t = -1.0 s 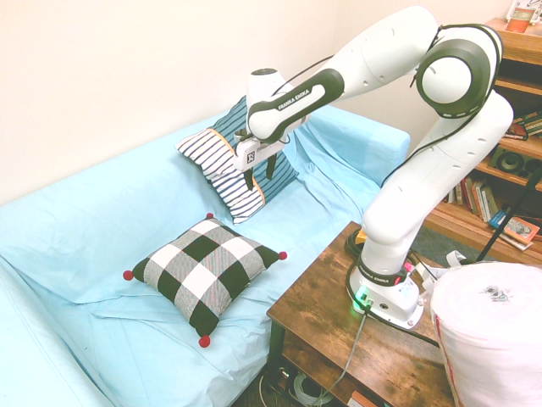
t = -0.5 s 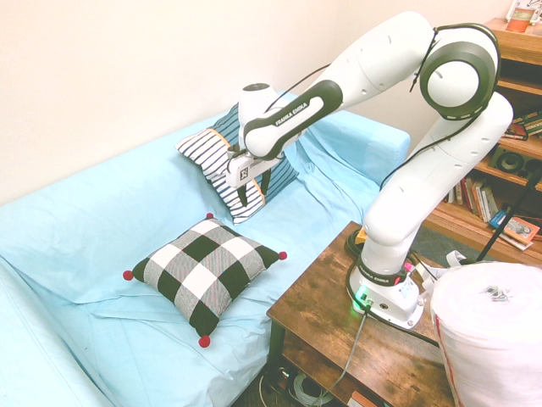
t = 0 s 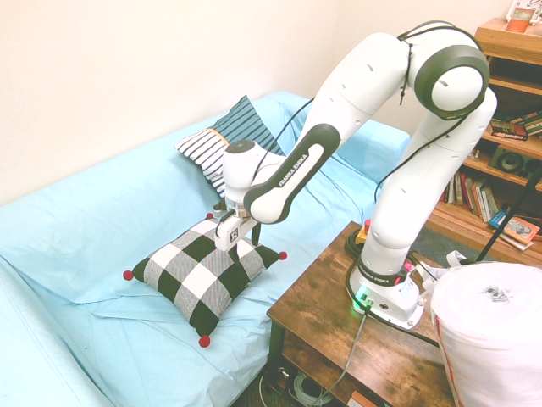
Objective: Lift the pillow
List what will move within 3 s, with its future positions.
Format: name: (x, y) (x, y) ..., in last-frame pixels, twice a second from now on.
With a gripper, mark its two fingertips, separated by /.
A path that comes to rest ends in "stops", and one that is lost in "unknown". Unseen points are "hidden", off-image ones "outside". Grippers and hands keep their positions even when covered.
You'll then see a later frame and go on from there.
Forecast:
black and white checkered pillow: (203, 271) (203, 271) (202, 271) (196, 268) (179, 254) (155, 234) (144, 223)
robot gripper: (236, 262)/(255, 246) (247, 301)/(263, 283) (254, 310)/(270, 292) (236, 297)/(254, 278) (202, 265)/(222, 248) (157, 222)/(179, 208) (135, 199)/(157, 187)

